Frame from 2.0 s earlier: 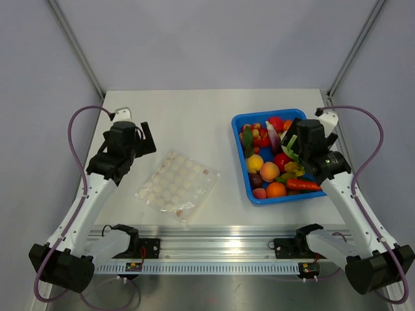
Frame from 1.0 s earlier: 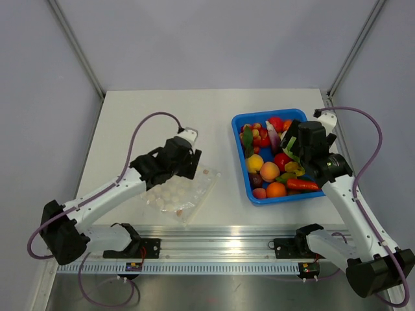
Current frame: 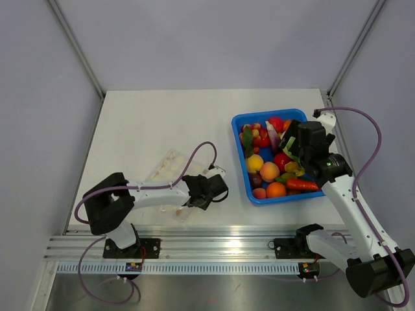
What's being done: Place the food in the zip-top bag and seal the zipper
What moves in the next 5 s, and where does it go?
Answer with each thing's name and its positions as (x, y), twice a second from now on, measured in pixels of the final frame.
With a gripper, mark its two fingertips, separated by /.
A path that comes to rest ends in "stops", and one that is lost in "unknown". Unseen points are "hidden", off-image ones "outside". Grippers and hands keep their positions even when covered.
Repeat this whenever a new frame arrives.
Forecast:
clear dotted zip-top bag: (178, 186) (174, 183) (177, 175) (183, 173) (184, 172) (185, 171) (183, 170) (190, 171) (193, 163) (191, 155) (190, 159)
robot's left gripper: (194, 196)/(202, 201) (196, 198)/(196, 198) (194, 178)/(194, 178) (196, 168)/(196, 168) (196, 166)/(196, 166) (195, 164)/(195, 164) (195, 163)/(195, 163) (195, 166)/(200, 165) (187, 160)/(187, 160) (185, 151)/(185, 151) (195, 154)/(195, 154)
robot's right gripper: (286, 138)/(309, 148) (282, 142)/(304, 151) (255, 144)/(276, 147) (210, 163)/(229, 163) (200, 164)/(219, 164) (202, 162)/(211, 162) (205, 166)/(205, 166) (203, 169)/(203, 169) (216, 163)/(216, 163) (219, 154)/(219, 154) (210, 149)/(218, 149)

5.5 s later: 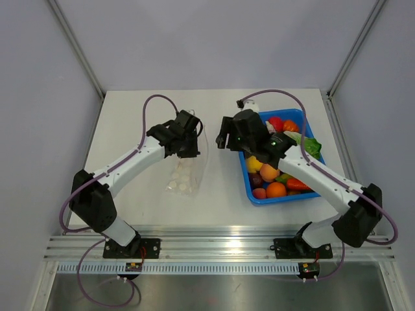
clear dotted zip-top bag: (189, 163) (189, 163) (189, 163) (189, 163) (189, 163) (189, 163) (189, 163) (189, 163) (189, 163) (194, 162) (200, 160)
green and white cabbage: (301, 148) (300, 150) (298, 151) (288, 155) (280, 155) (279, 150) (280, 145) (282, 145) (282, 144) stops
robot's left gripper: (195, 155)/(195, 155) (196, 154)/(196, 154) (196, 153)/(196, 153) (196, 153)/(196, 153) (196, 153)/(196, 153) (196, 153)/(196, 153) (195, 153)/(195, 153) (195, 153)/(195, 153) (195, 153)/(195, 153) (202, 151)/(202, 151) (211, 150)/(211, 150)
robot's right gripper: (218, 140)/(234, 141) (283, 135)/(305, 138) (297, 141)/(297, 141) (269, 147)/(284, 140) (268, 144)/(293, 148) (270, 155)/(283, 173) (284, 146)/(284, 146) (281, 130)/(281, 130) (268, 141)/(281, 158) (278, 138)/(282, 158) (270, 135)/(281, 151)

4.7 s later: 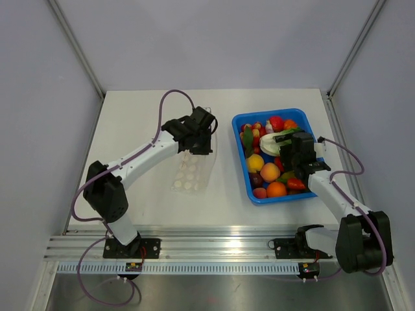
clear dotted zip-top bag: (196, 161) (202, 160) (203, 159) (208, 136) (202, 148) (206, 154) (206, 155) (202, 158) (201, 160) stops
robot's left gripper: (207, 152)/(207, 152) (212, 149)/(212, 149) (213, 150)/(213, 150) (202, 132)/(202, 132) (191, 136)/(191, 136) (198, 152)/(198, 152) (199, 149)/(199, 149) (204, 148)/(204, 148) (205, 154)/(205, 154) stops
robot's right gripper: (275, 138)/(280, 157) (251, 135)/(262, 141) (217, 155)/(227, 157) (219, 134)/(219, 134) (226, 141)/(226, 141) (231, 152)/(231, 152) (232, 153)/(232, 153) (225, 152)/(232, 153) (219, 145)/(231, 147) (252, 129)/(269, 136) (264, 148)/(281, 158)

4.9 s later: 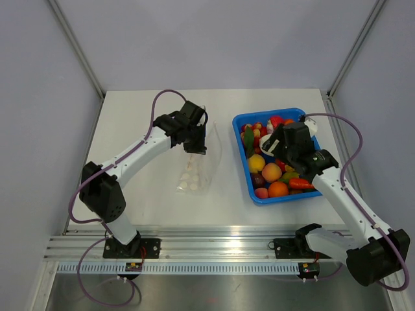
clear dotted zip-top bag: (200, 161) (200, 161) (200, 161) (200, 161) (199, 162) (198, 165) (202, 160) (210, 154) (213, 150) (202, 149) (205, 154)
peach: (272, 172) (272, 172) (273, 169) (250, 145) (222, 143) (213, 155) (203, 171) (208, 168) (207, 166) (193, 162) (193, 167)
robot's left gripper: (205, 153)/(205, 153) (205, 152)/(205, 152) (206, 153)/(206, 153) (206, 151)/(206, 151) (205, 153)/(205, 153) (206, 151)/(206, 151) (208, 148)/(208, 148) (209, 144)/(209, 144) (199, 139)/(199, 139) (201, 138)/(201, 138) (203, 145)/(203, 145)
robot's right gripper: (265, 145)/(282, 155) (262, 164)/(282, 172) (266, 169)/(281, 174) (253, 144)/(269, 148) (210, 145)/(225, 146) (210, 153)/(225, 154) (221, 147)/(234, 149) (227, 155)/(241, 156) (235, 149)/(235, 149) (228, 150)/(228, 150) (229, 146)/(244, 148)

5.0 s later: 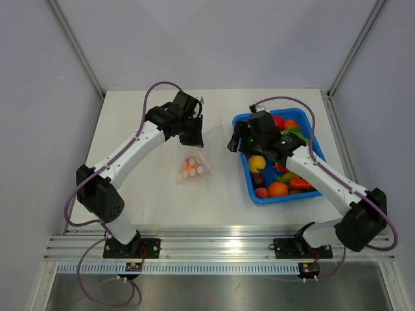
clear dotted zip-top bag: (205, 154) (205, 154) (205, 154) (205, 154) (205, 154) (205, 154) (206, 155) (208, 157) (209, 157) (210, 145) (209, 142)
peach: (193, 167) (193, 167) (193, 167) (193, 167) (193, 167) (193, 167) (193, 168) (195, 171) (196, 171) (209, 161) (212, 160)
yellow lemon with leaf: (256, 163) (256, 163) (256, 163) (257, 161) (264, 155) (234, 145) (217, 149) (212, 156) (211, 160) (213, 144) (211, 139)
robot's left gripper: (203, 145)/(203, 145) (204, 146)/(204, 146) (204, 146)/(204, 146) (204, 146)/(204, 146) (204, 146)/(204, 146) (204, 146)/(204, 146) (204, 145)/(204, 145) (206, 146)/(206, 146) (206, 145)/(206, 145) (203, 143)/(203, 143) (192, 140)/(192, 140)
robot's right gripper: (229, 146)/(244, 148) (259, 159)/(276, 166) (252, 157)/(269, 164) (256, 158)/(264, 161) (263, 151)/(274, 156) (242, 140)/(254, 142) (213, 142)/(224, 144) (220, 135)/(234, 139) (239, 147)/(251, 152) (232, 153)/(232, 153) (221, 141)/(221, 141)

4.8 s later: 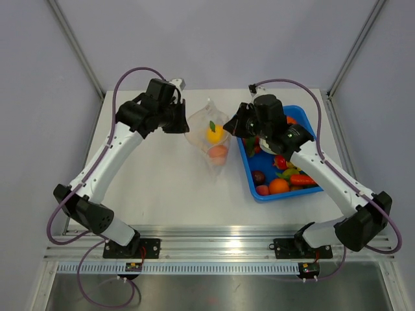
clear dotted zip-top bag: (210, 136) (206, 150) (202, 154) (201, 156) (201, 156) (202, 156) (202, 156) (205, 154) (206, 154) (203, 156) (201, 157)
peach: (217, 154) (202, 169) (197, 170) (193, 171) (192, 172) (192, 172) (193, 172) (195, 171) stops
yellow lemon with leaf: (215, 133) (203, 148) (198, 150) (195, 153) (195, 154) (196, 154) (196, 154) (197, 152) (198, 152) (195, 152) (191, 152)
green and white cabbage: (283, 140) (283, 140) (283, 140) (283, 140) (283, 140) (283, 140) (280, 137) (279, 135) (261, 132) (234, 141) (224, 140)
robot's left gripper: (189, 130)/(189, 130) (191, 133)/(191, 133) (194, 138)/(194, 138) (198, 142)/(198, 142) (200, 143)/(200, 143) (202, 144)/(202, 144) (203, 145)/(203, 145) (206, 141)/(206, 141) (211, 140)/(211, 140) stops
robot's right gripper: (225, 128)/(225, 128) (227, 132)/(227, 132) (228, 153)/(228, 153) (227, 148)/(235, 149) (246, 132)/(265, 141) (279, 136)/(289, 156) (274, 133)/(279, 152) (278, 140)/(278, 140) (271, 138)/(271, 138) (236, 147)/(236, 147) (224, 146)/(224, 146)

